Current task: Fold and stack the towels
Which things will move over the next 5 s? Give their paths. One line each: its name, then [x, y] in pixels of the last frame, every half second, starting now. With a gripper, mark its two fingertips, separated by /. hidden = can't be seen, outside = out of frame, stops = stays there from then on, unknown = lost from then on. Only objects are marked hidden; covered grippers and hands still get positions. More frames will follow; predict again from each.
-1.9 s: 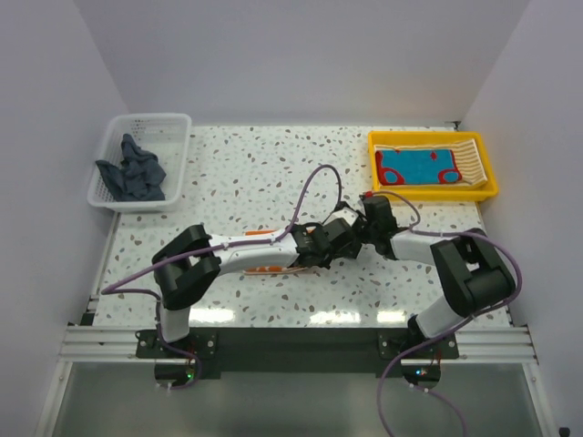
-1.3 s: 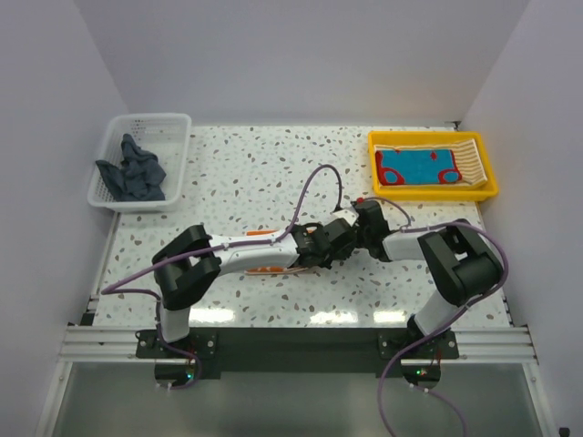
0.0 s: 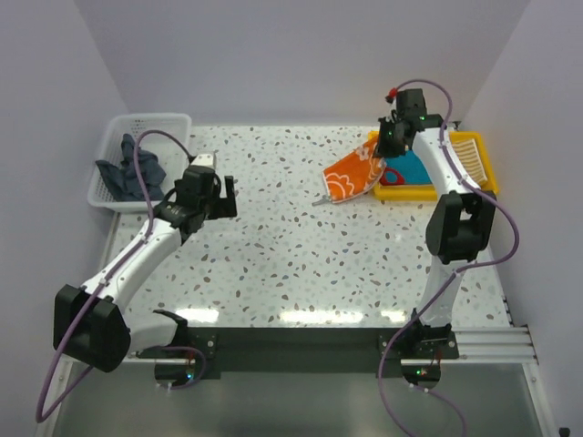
orange flower-patterned towel: [353, 174] [379, 159] [393, 154] [399, 154] [404, 155] [407, 158] [411, 163] [414, 164] stops
robot's left gripper: [200, 207]/[232, 205] [196, 215]/[228, 214] [195, 217]/[227, 215] [195, 218]/[227, 216] [197, 219]/[228, 218] [198, 221]/[229, 220] [199, 223]/[230, 222] [200, 223]/[231, 223] [198, 219]/[229, 218] [193, 207]/[225, 204] [148, 174]/[178, 161]
robot's right gripper: [375, 156]/[376, 156] [406, 141]/[407, 141] [420, 138]/[421, 138] [426, 140]/[427, 140] [431, 144]/[432, 144] [434, 146]/[435, 146] [438, 154]/[439, 154] [438, 160]/[446, 159] [447, 152]/[479, 153] [436, 157]/[472, 169] [369, 207]/[399, 205]

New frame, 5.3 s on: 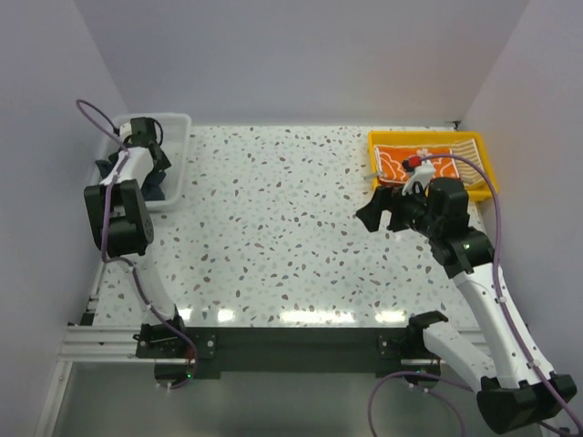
dark blue-grey towel: [133, 174] [134, 162] [199, 75] [276, 199] [297, 238] [294, 240] [294, 238] [299, 226] [307, 224] [304, 229] [298, 233]
robot's left gripper: [132, 184]/[157, 171] [146, 175]/[147, 175] [184, 89]/[185, 89] [271, 222]/[298, 233] [254, 249]/[278, 253] [253, 259]/[270, 260] [264, 256]/[264, 256] [262, 265]/[262, 265] [291, 285]/[295, 286] [250, 256]/[266, 258] [254, 243]/[268, 247]
robot's right gripper: [358, 212]/[386, 205] [355, 215]/[383, 208] [356, 209]/[384, 202] [353, 213]/[380, 205] [329, 238]/[344, 232] [303, 248]/[318, 239] [318, 231]/[318, 231] [320, 128]/[343, 125] [331, 231]/[348, 228] [311, 253]/[316, 250] [314, 266]/[319, 265]

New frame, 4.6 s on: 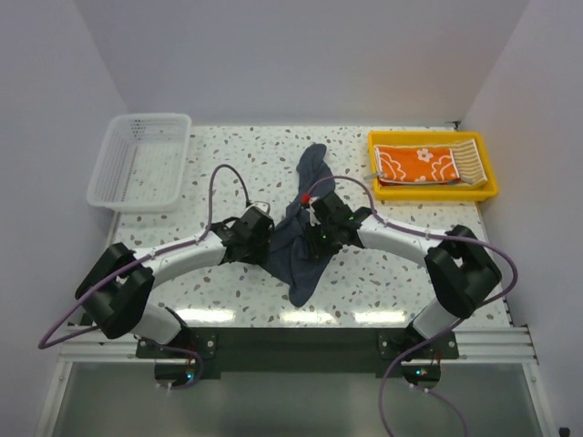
dark blue-grey towel: [302, 231] [297, 233] [300, 234] [294, 229] [294, 229] [294, 229] [293, 230] [288, 231] stops
robot's left gripper: [247, 255]/[263, 258] [259, 241]/[272, 245] [260, 224]/[260, 224] [244, 214]/[261, 215] [232, 230]/[250, 232] [229, 232]/[244, 234] [224, 231]/[238, 232] [213, 237]/[228, 237] [220, 239]/[224, 240] stops
robot's right gripper: [309, 259]/[315, 257] [315, 267]/[319, 265] [335, 265]/[339, 264] [343, 251]/[354, 248] [322, 270]/[335, 265] [308, 285]/[315, 281] [319, 286]/[323, 284] [335, 279]/[340, 278] [308, 280]/[317, 275] [289, 298]/[300, 286] [298, 292]/[300, 291]

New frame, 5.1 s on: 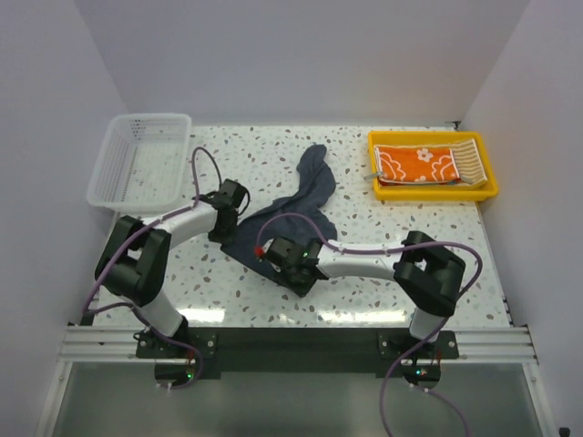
dark blue-grey towel: [286, 232] [288, 227] [289, 225] [288, 229] [288, 229] [287, 221] [288, 181] [289, 133] [281, 162] [275, 163] [281, 160]
robot's left gripper: [224, 242]/[224, 242] [231, 230]/[231, 230] [228, 252]/[228, 252] [221, 253]/[231, 251] [222, 254]/[230, 254] [222, 253]/[222, 253] [234, 128]/[234, 128] [201, 76]/[201, 76] [173, 69]/[173, 69] [174, 65]/[174, 65] [171, 90]/[171, 90]
robot's right gripper: [300, 291]/[300, 290] [310, 267]/[310, 267] [313, 274]/[313, 274] [309, 282]/[309, 282] [309, 283]/[309, 283] [314, 282]/[314, 282] [325, 159]/[325, 159] [376, 108]/[376, 108] [398, 105]/[398, 105] [380, 96]/[380, 96] [401, 122]/[401, 122]

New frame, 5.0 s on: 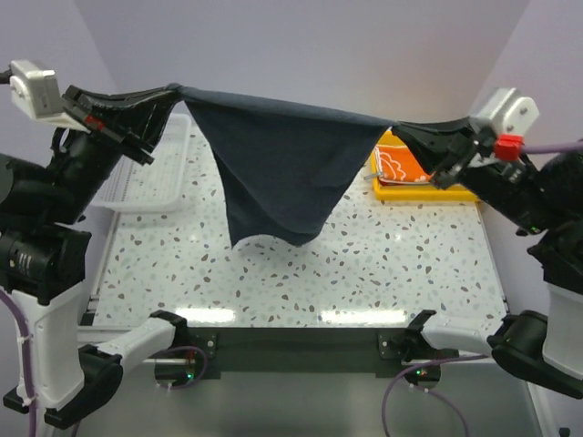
dark blue-grey towel: [281, 159] [283, 176] [281, 193] [285, 203] [286, 213] stops
robot's left gripper: [172, 87]/[172, 87] [168, 75]/[168, 75] [229, 78]/[229, 78] [232, 128]/[232, 128] [238, 153]/[238, 153] [227, 187]/[246, 181] [248, 244]/[251, 243] [242, 264]/[242, 264] [240, 267]/[240, 267] stops
robot's right gripper: [398, 120]/[398, 120] [406, 106]/[406, 106] [343, 68]/[343, 68] [320, 114]/[320, 114] [323, 156]/[323, 156] [327, 191]/[340, 186] [317, 257]/[325, 255] [315, 271]/[320, 270] [324, 274]/[333, 273] [322, 272]/[328, 272] [316, 267]/[324, 269]

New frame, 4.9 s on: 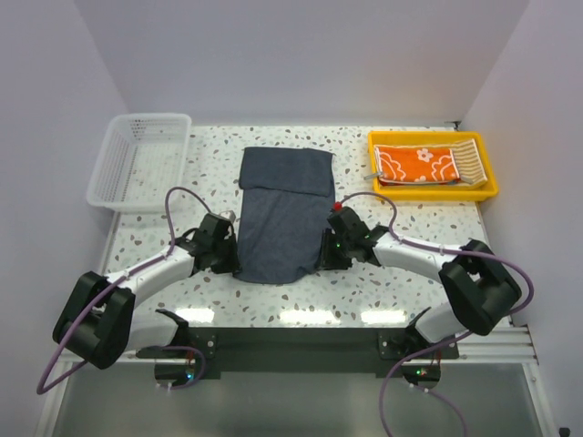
robot's left gripper: [241, 269]/[241, 269] [241, 269]/[241, 269] [241, 269]/[241, 269] [243, 272]/[243, 272] [238, 269]/[242, 269] [242, 288]/[243, 288] [237, 249]/[249, 247] [230, 190]/[242, 186] [236, 184]/[246, 180] [235, 187]/[245, 183] [243, 187]/[243, 187]
robot's right gripper: [316, 266]/[323, 267] [311, 262]/[319, 263] [327, 262]/[327, 262] [348, 283]/[356, 282] [326, 276]/[330, 276] [327, 286]/[331, 286] [325, 238]/[338, 238] [330, 189]/[338, 192] [322, 189]/[329, 192] stops

